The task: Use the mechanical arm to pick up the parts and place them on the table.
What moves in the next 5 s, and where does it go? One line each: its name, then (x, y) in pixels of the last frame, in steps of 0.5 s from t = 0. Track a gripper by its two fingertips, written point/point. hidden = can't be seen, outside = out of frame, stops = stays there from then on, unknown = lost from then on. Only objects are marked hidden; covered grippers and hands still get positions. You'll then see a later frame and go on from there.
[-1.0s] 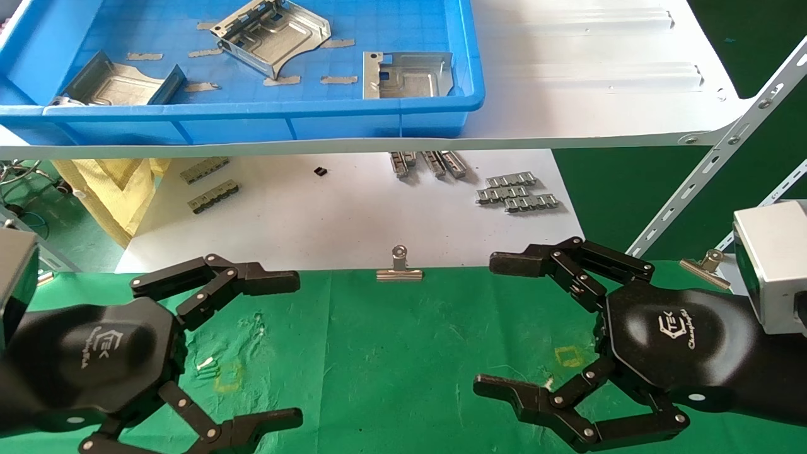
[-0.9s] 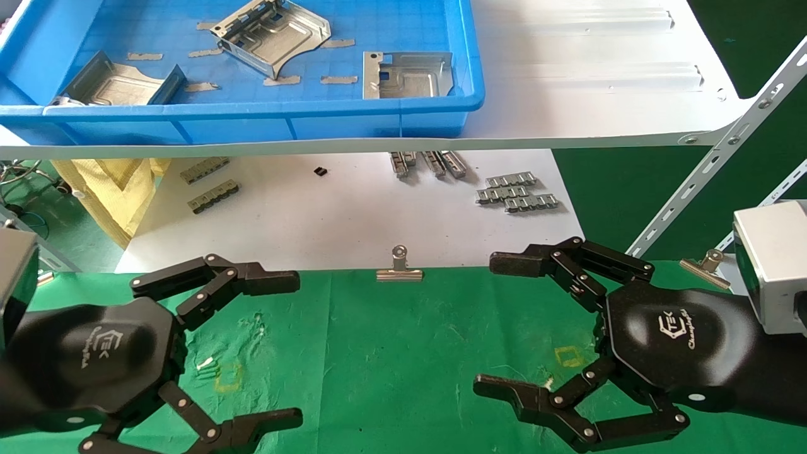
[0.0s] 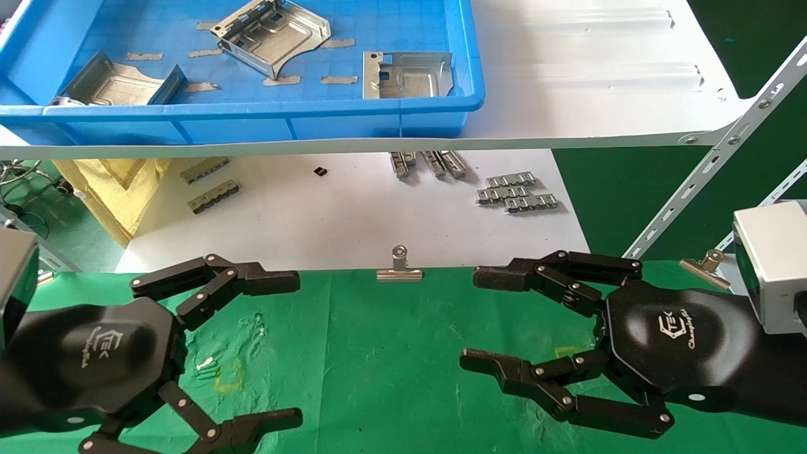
silver sheet-metal bracket: (272, 35) (272, 35) (272, 35) (272, 35) (272, 35) (273, 35) (275, 31) (276, 4) (280, 116) (241, 348) (217, 364)
robot's left gripper: (298, 400)/(295, 288) (298, 399)/(295, 287) (301, 205)/(279, 121) outside (279, 16)/outside (277, 24)/outside (263, 6)/outside outside (285, 65)/(282, 53) (256, 286)/(257, 277) (233, 326)/(234, 317)
robot's right gripper: (470, 361)/(476, 275) (462, 332)/(465, 298) (462, 318)/(462, 310) (462, 317)/(462, 311) (462, 317)/(462, 311) (462, 317)/(462, 311) (462, 317)/(462, 311) (462, 317)/(462, 311) (462, 327)/(464, 302) (468, 355)/(474, 280) (479, 378)/(486, 265)

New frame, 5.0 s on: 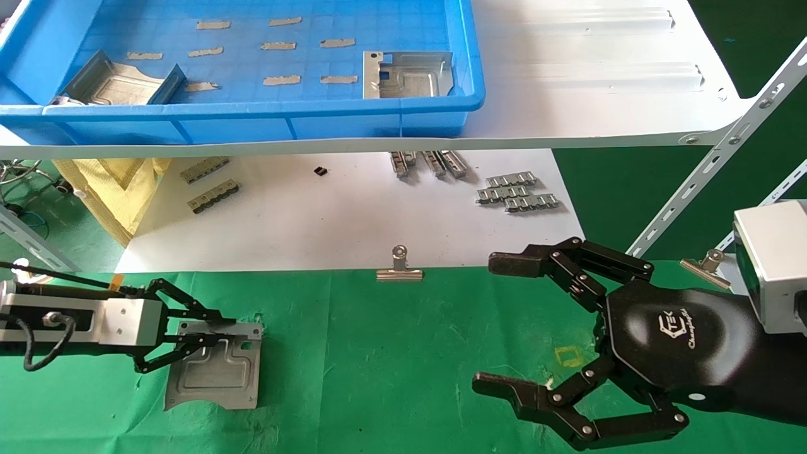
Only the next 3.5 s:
robot's left gripper: (233, 326)/(234, 317) (237, 298)/(236, 282) (245, 259)/(232, 226) (246, 268)/(228, 218) (260, 276)/(242, 216) (273, 292)/(258, 223) (286, 331)/(276, 246) (298, 401)/(295, 288)

